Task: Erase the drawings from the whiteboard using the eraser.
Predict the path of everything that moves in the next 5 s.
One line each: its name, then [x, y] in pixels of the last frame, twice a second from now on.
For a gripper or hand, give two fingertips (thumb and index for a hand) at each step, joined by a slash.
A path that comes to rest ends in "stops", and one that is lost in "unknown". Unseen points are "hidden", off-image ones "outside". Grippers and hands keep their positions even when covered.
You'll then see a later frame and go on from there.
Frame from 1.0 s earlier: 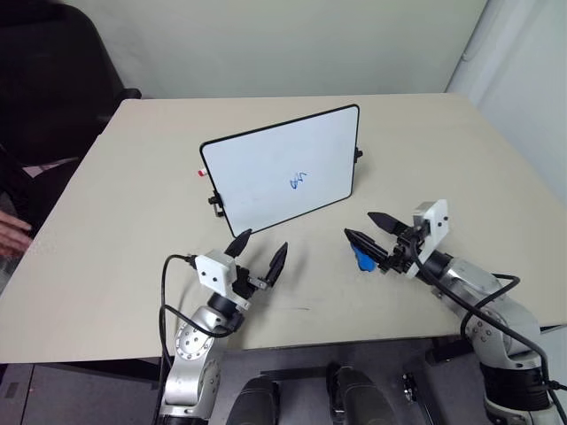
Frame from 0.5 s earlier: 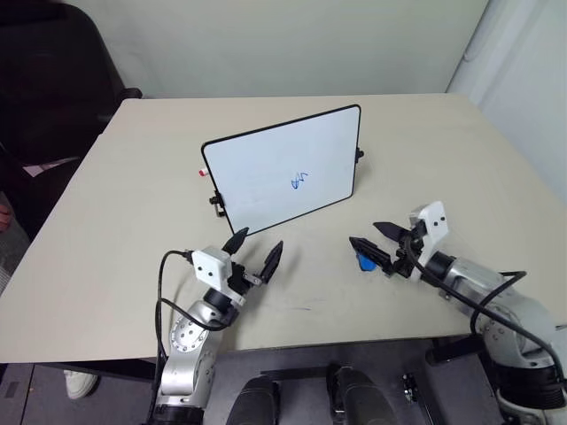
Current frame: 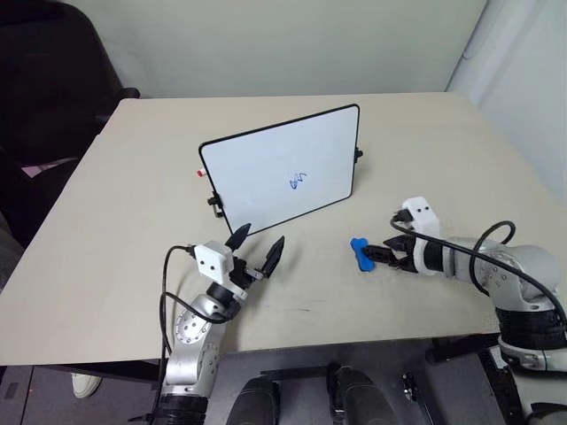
blue bone-shaped eraser: [361, 256] [361, 256] [361, 256] [361, 255] [360, 255] [359, 255] [335, 188] [304, 187] [302, 185] [292, 182] [260, 173]
left gripper: [251, 223]/[284, 236] [253, 230]/[286, 242] [252, 230]/[286, 242] [254, 230]/[288, 242] [256, 230]/[289, 242] [256, 231]/[289, 243] [253, 231]/[287, 243] [245, 230]/[279, 242] [243, 232]/[277, 243] [245, 232]/[278, 244] [248, 232]/[282, 244]
right gripper: [361, 250]/[383, 242] [354, 259]/[377, 247] [353, 259]/[376, 246] [355, 259]/[372, 249] [357, 259]/[368, 252] [359, 258]/[367, 252] [333, 192]/[342, 187] [302, 191]/[311, 187] [299, 189]/[308, 184] [289, 186]/[298, 181] [257, 178]/[267, 173]

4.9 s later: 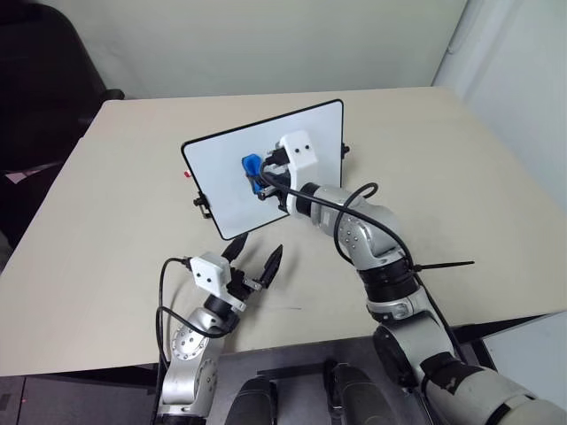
blue bone-shaped eraser: [254, 174] [284, 172] [300, 175] [270, 189] [275, 184] [269, 187] [262, 190] [270, 189] [318, 183] [345, 208] [378, 238]
left gripper: [248, 232]/[282, 244] [246, 233]/[281, 244] [247, 233]/[281, 244] [248, 233]/[282, 244] [248, 233]/[283, 244] [248, 233]/[283, 244] [248, 233]/[283, 244] [248, 232]/[283, 243] [250, 229]/[283, 240] [254, 229]/[287, 241] [260, 228]/[292, 241]
right gripper: [252, 178]/[261, 174] [281, 176]/[291, 172] [297, 180]/[307, 175] [268, 194]/[277, 189] [272, 189]/[281, 183] [266, 192]/[275, 186] [260, 195]/[269, 189] [268, 193]/[277, 188] [314, 187]/[324, 182] [343, 211]/[351, 206] [377, 241]/[385, 236]
human hand: outside outside outside [13, 233]/[18, 243] [20, 227]/[26, 239] [18, 233]/[21, 245] [16, 240]/[15, 251] [17, 242]/[15, 251] [24, 233]/[24, 240] [29, 234]/[27, 245] [37, 233]/[35, 243]

